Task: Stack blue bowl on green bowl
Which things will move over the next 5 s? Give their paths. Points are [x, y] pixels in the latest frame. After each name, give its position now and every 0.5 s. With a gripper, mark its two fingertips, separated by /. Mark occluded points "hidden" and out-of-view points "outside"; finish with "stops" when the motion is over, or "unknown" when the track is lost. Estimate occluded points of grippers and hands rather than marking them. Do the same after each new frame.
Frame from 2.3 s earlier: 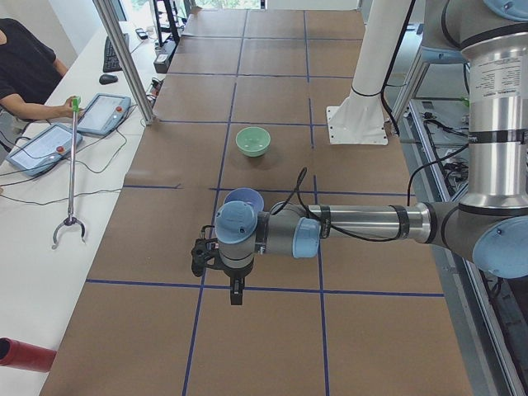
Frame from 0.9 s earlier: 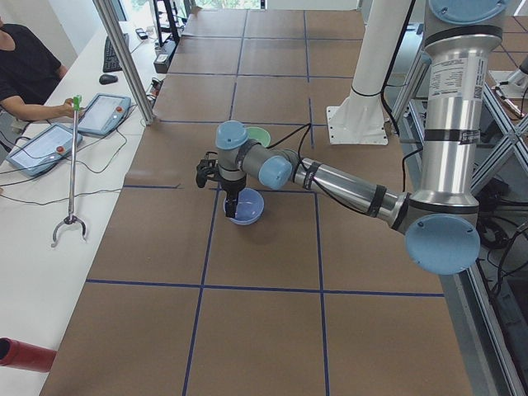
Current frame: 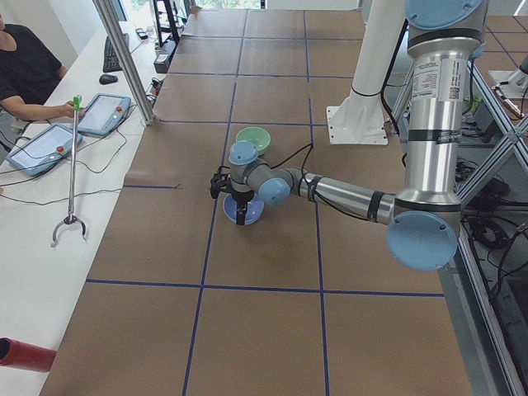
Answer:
blue bowl: [244, 206] [243, 207] [243, 208] [242, 194] [241, 175] [242, 156] [245, 138] [248, 123] [250, 127] [251, 132] [252, 136]
black two-finger gripper: [240, 224]/[241, 216] [241, 227]/[241, 220] [242, 229]/[242, 225] [240, 215]/[241, 212] [239, 195]/[239, 191] [241, 174]/[241, 171] [248, 154]/[248, 151] [255, 137]/[254, 134] [256, 140]/[255, 138] [256, 143]/[255, 140] [256, 145]/[256, 141]

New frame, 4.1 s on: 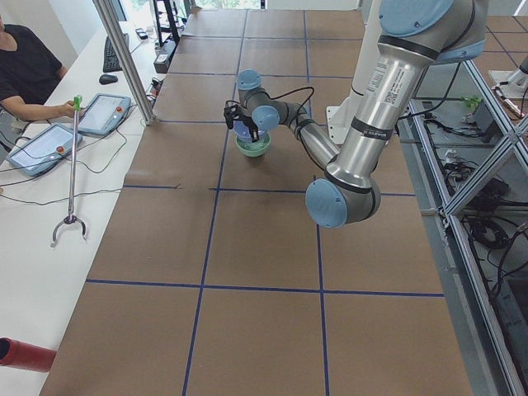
black two-finger gripper: [256, 141]/[255, 139] [256, 144]/[255, 140] [256, 146]/[256, 141] [246, 146]/[246, 140] [231, 144]/[232, 138] [217, 163]/[218, 157] [210, 215]/[213, 208] [224, 276]/[227, 268] [229, 291]/[230, 283] [231, 296]/[231, 288] [232, 299]/[233, 290]

